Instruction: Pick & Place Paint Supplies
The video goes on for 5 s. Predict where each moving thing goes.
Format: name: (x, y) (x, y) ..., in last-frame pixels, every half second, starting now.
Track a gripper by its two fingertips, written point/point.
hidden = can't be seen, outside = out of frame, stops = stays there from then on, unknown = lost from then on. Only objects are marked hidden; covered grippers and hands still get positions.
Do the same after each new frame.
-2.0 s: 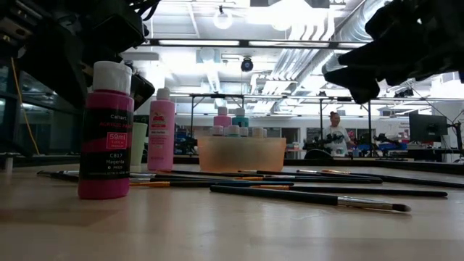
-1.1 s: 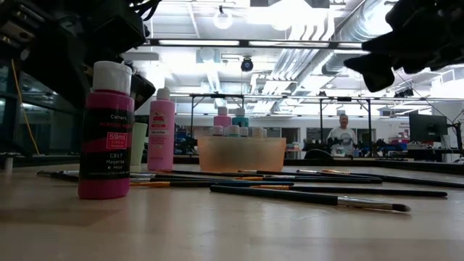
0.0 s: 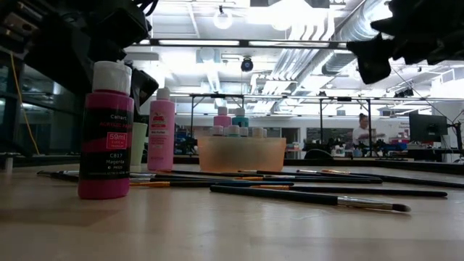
magenta paint bottle with black label: (106, 130) (106, 130) (106, 130) (106, 130) (108, 130) (110, 130) (158, 113) (217, 90) (254, 89) (255, 120) (256, 136)
robot's left gripper: (135, 107)/(97, 87) (129, 103)/(88, 79) (120, 83)/(68, 50) (142, 89)/(92, 63) (149, 75)/(86, 46) (153, 77)/(106, 56) (148, 68)/(120, 55) (248, 37)/(249, 32) (261, 70)/(267, 69) (259, 106)/(266, 106) (252, 121)/(260, 121)
robot's right gripper: (367, 28)/(346, 46) (369, 33)/(350, 49) (369, 31)/(351, 47) (369, 31)/(350, 47) (369, 31)/(350, 47) (369, 31)/(350, 47) (368, 31)/(350, 48) (363, 37)/(348, 53) stops

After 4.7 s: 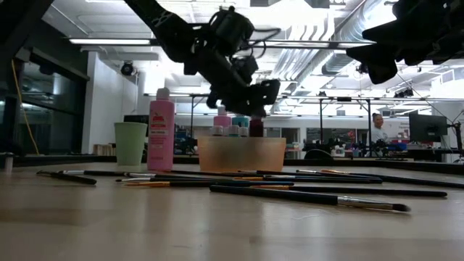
magenta paint bottle with black label: (256, 133) (255, 139) (255, 145) (254, 146) (253, 146) (251, 147) stops
robot's left gripper: (254, 114)/(262, 114) (252, 123)/(260, 123) (251, 128)/(259, 129) (250, 130)/(259, 131) (252, 123)/(263, 125) (249, 124)/(264, 125) (242, 113)/(257, 113) (241, 83)/(254, 82) (213, 64)/(221, 63) (179, 70)/(187, 69) (160, 89)/(173, 88)

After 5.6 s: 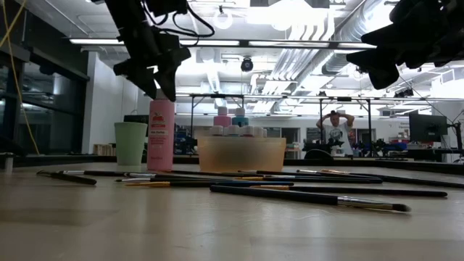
light pink paint bottle: (161, 130) (154, 130) (152, 130) (155, 129) (181, 108) (207, 84) (214, 117) (216, 128) (216, 133) stops
robot's left gripper: (159, 101)/(173, 100) (153, 102)/(166, 101) (156, 102)/(163, 102) (163, 97)/(170, 96) (184, 78)/(190, 76) (206, 57)/(211, 55) (214, 91)/(219, 89) (217, 100)/(223, 99) (216, 104)/(223, 103) (214, 93)/(221, 93) (207, 58)/(214, 58)
robot's right gripper: (359, 40)/(346, 57) (359, 40)/(346, 57) (359, 41)/(346, 57) (359, 41)/(346, 57) (359, 41)/(346, 57) (357, 42)/(345, 58) (357, 42)/(345, 58) (357, 42)/(345, 58) (357, 42)/(345, 58) (349, 43)/(341, 60) (334, 43)/(336, 56)

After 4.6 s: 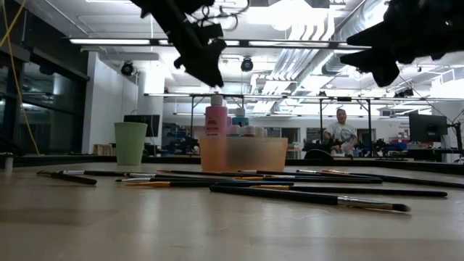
robot's left gripper: (212, 86)/(220, 85) (204, 54)/(210, 53) (182, 46)/(186, 41) (175, 55)/(176, 50) stops
robot's right gripper: (345, 43)/(339, 59) (333, 48)/(337, 60) (325, 73)/(332, 84) (324, 117)/(334, 123) (328, 158)/(339, 160) (323, 167)/(335, 167) (325, 175)/(337, 174) (324, 177)/(338, 176) (327, 173)/(340, 173) (326, 173)/(339, 173) (327, 157)/(341, 158)

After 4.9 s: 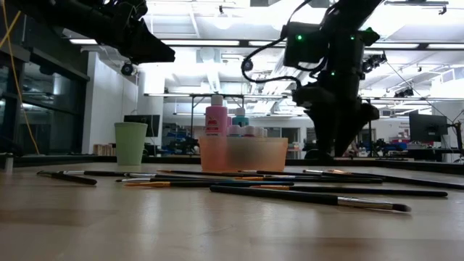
black paintbrush with orange bristles: (396, 179) (396, 179) (396, 179) (396, 179) (395, 179) (395, 179) (394, 179) (382, 164) (312, 94) (250, 33) (234, 30)
thin black paintbrush with silver ferrule: (344, 175) (344, 175) (344, 175) (342, 175) (336, 175) (332, 175) stops
robot's left gripper: (174, 58)/(174, 53) (174, 58)/(174, 53) (174, 58)/(174, 53) (174, 58)/(174, 53) (174, 58)/(174, 53) (174, 58)/(174, 53) (174, 58)/(174, 53) (174, 58)/(174, 53) (176, 53)/(177, 47) (212, 29)/(213, 19) (236, 30)/(239, 20)
robot's right gripper: (324, 156)/(338, 157) (328, 159)/(342, 159) (329, 166)/(343, 165) (333, 171)/(348, 170) (330, 176)/(345, 175) (331, 176)/(345, 175) (335, 176)/(341, 176) (329, 174)/(329, 174) (290, 94)/(290, 94) (243, 2)/(243, 2) outside

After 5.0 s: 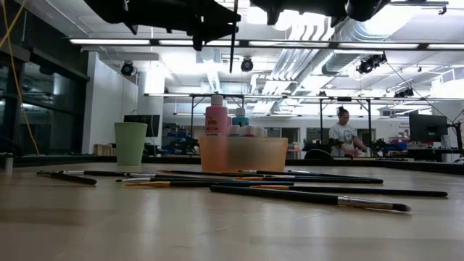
black paintbrush with orange bristles: (234, 30) (234, 32) (210, 52) (182, 72) (147, 93) (137, 113) (128, 133) (131, 135) stops
robot's left gripper: (236, 30)/(239, 20) (237, 26)/(238, 23) (226, 37)/(226, 37) (180, 67)/(182, 67) (146, 90)/(148, 90) (143, 92)/(148, 92) (143, 91)/(149, 91) (169, 71)/(174, 70) (184, 60)/(188, 59) (189, 57)/(192, 55) (189, 60)/(192, 58)
robot's right gripper: outside outside (240, 8)/(241, 14) (258, 20)/(263, 32) (259, 21)/(264, 33) (260, 27)/(267, 38) (266, 34)/(274, 44) (289, 59)/(298, 68) (304, 66)/(313, 81) (290, 99)/(302, 112) (267, 104)/(281, 115)

